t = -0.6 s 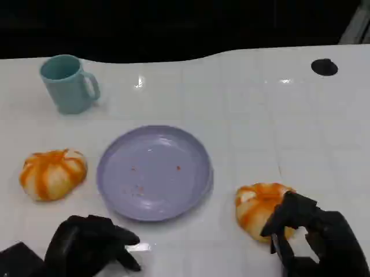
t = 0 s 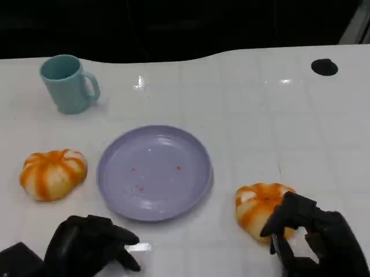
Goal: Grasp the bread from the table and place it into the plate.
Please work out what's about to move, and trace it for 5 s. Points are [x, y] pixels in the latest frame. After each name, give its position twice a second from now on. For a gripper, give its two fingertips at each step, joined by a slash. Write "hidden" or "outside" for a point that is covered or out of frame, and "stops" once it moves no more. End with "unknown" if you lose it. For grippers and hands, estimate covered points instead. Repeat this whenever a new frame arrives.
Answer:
orange striped bread bun: [268, 212] [268, 212] [268, 212] [268, 212] [268, 212] [267, 212] [266, 211] [260, 202] [247, 185] [217, 164] [181, 154]
left gripper: [140, 269]/[139, 241] [140, 269]/[139, 240] [140, 269]/[139, 240] [141, 270]/[142, 242] [142, 272]/[142, 243] [143, 271]/[143, 242] [144, 270]/[144, 242] [144, 271]/[144, 242] [144, 272]/[144, 243] stops
right gripper: [274, 235]/[261, 235] [274, 235]/[255, 216] [274, 235]/[249, 196] [283, 249]/[247, 185] [279, 245]/[242, 182] [274, 240]/[240, 186] [268, 236]/[238, 192] [260, 226]/[239, 194] [248, 214]/[232, 182] [220, 194]/[207, 162] [185, 181]/[170, 149]

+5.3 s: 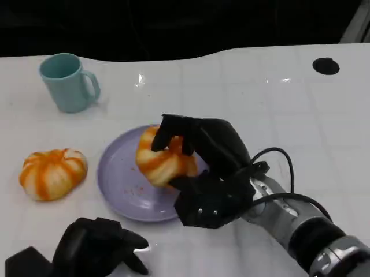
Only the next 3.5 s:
orange striped bread bun: [166, 157] [142, 173] [138, 178] stops
right gripper: [169, 182]/[153, 149] [161, 174]/[142, 133] [169, 179]/[150, 132] [204, 194]/[186, 153] [258, 212]/[242, 211] [264, 221]/[250, 220] [270, 230]/[257, 230] [274, 235]/[261, 235]

